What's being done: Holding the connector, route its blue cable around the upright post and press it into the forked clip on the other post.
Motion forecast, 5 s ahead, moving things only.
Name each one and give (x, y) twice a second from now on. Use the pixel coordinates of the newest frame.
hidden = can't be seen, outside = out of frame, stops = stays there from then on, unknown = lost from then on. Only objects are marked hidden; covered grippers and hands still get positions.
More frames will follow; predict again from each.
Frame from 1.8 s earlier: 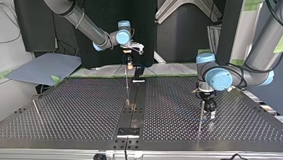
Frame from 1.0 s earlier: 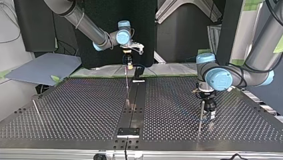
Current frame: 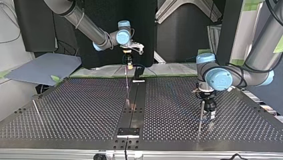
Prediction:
blue cable with connector: (165, 88) (165, 88) (165, 88) (165, 88) (165, 88) (166, 88) (172, 89) (174, 88) (166, 87) (160, 87) (155, 88)
robot's left gripper: (210, 115) (210, 115) (210, 115) (210, 115) (205, 106) (206, 105) (210, 110) stops
robot's right gripper: (131, 66) (131, 66) (130, 66) (130, 66) (132, 65) (132, 64) (140, 68) (142, 65) (134, 60) (126, 61) (119, 64)

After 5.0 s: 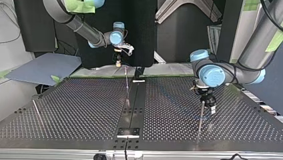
blue cable with connector: (155, 88) (156, 87) (159, 86) (162, 86) stops
robot's left gripper: (210, 110) (211, 110) (211, 110) (211, 110) (211, 110) (210, 110) (210, 108) (212, 102) (212, 91) (215, 90) (227, 99)
robot's right gripper: (119, 64) (118, 60) (120, 54) (117, 56) (115, 58) (112, 56) (110, 54) (110, 54) (110, 56) stops

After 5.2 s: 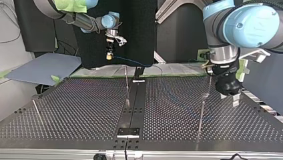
robot's left gripper: (231, 101) (239, 102) (230, 84) (208, 83) (210, 91) (209, 92) (210, 90) (213, 89) (211, 91) (197, 93) (179, 90)

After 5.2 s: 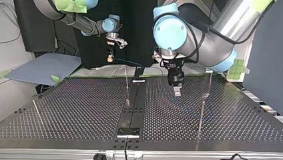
robot's left gripper: (178, 91) (184, 101) (184, 108) (184, 105) (185, 110) (178, 114) (175, 106) (169, 97) (167, 90) (162, 82) (160, 75)

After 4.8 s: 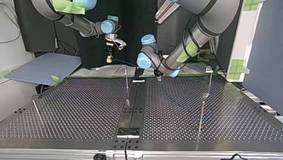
blue cable with connector: (163, 85) (164, 86) (166, 86) (167, 86) (168, 86) (168, 87) (169, 87) (168, 86) (167, 86) (166, 84) (164, 83)
robot's left gripper: (161, 78) (159, 73) (154, 71) (152, 69) (151, 67) (148, 69) (149, 69) (148, 68) (149, 68) (146, 67) (143, 66)
robot's right gripper: (110, 60) (112, 60) (116, 62) (116, 63) (117, 63) (119, 64) (119, 65) (118, 65) (117, 65) (115, 67) (113, 70)

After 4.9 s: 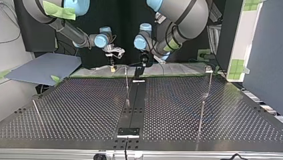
blue cable with connector: (165, 84) (161, 82) (158, 82) stops
robot's left gripper: (144, 66) (139, 66) (137, 66) (136, 65) (134, 66) (135, 67) stops
robot's right gripper: (114, 69) (109, 71) (106, 72) (106, 71) (102, 70) stops

